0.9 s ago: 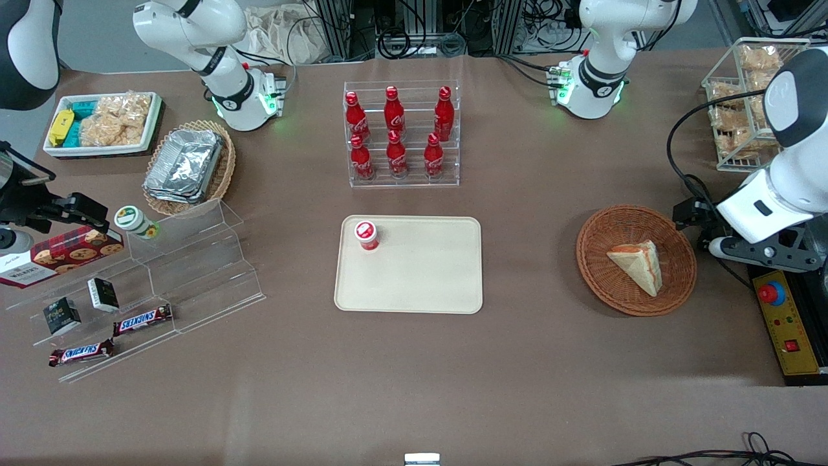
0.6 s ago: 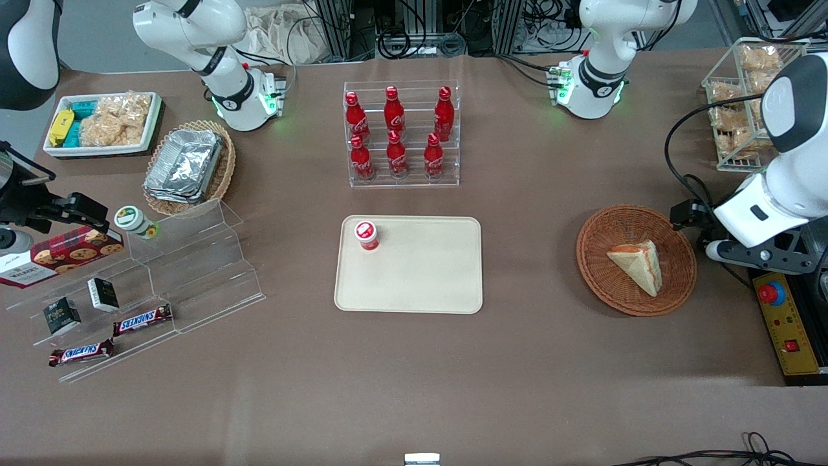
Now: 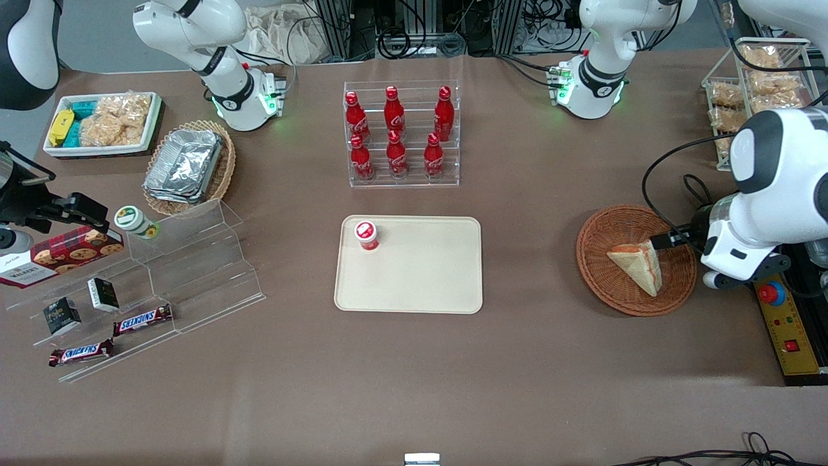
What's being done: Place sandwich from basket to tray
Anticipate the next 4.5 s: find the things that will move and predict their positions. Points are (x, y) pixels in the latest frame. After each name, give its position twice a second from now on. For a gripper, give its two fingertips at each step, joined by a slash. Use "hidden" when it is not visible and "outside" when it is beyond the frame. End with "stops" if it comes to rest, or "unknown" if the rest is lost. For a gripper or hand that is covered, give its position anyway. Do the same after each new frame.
triangular sandwich: (639, 265) (639, 265) (639, 265) (638, 266) (635, 267) (633, 268) (541, 268) hidden hidden (455, 282)
right gripper: (696, 254)/(714, 268) (653, 256)/(671, 271) (640, 260)/(660, 272) (633, 262)/(654, 273) (632, 263)/(652, 274) (630, 264)/(650, 274) (532, 265)/(553, 272) (452, 274)/(472, 277) stops

